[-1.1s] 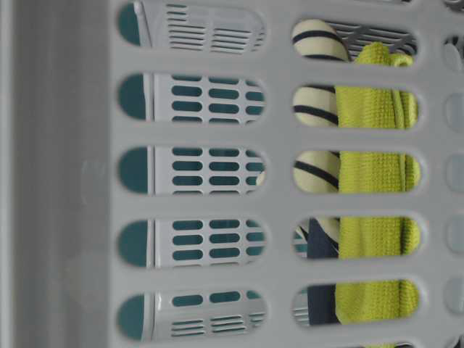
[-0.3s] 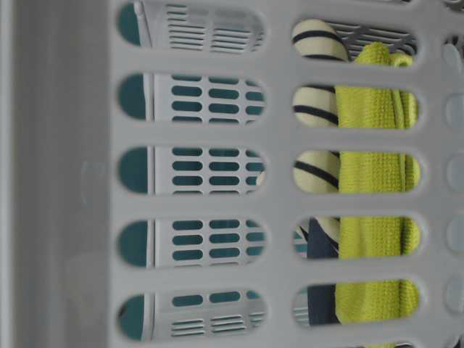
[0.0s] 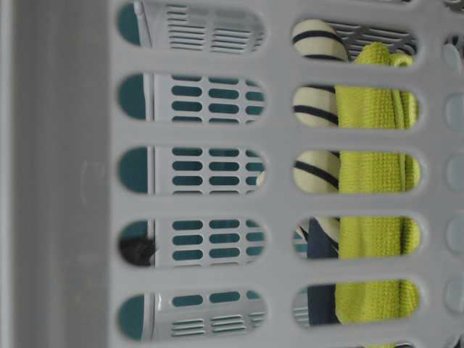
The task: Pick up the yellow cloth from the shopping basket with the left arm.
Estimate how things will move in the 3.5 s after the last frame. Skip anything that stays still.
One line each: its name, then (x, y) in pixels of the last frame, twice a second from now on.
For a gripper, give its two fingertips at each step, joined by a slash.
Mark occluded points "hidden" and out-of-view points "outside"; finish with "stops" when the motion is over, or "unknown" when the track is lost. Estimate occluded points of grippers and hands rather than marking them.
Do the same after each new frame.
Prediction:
yellow cloth: (377, 193) (377, 193) (379, 197) (298, 167) (205, 145) (98, 160) (100, 163) (101, 168)
robot gripper: (149, 207)/(157, 248) (303, 186)/(294, 206) (409, 181)/(405, 202) (298, 158)/(295, 171) (174, 140)/(171, 146) (58, 149)/(58, 157) (59, 153)/(59, 160) (60, 158)/(60, 165)

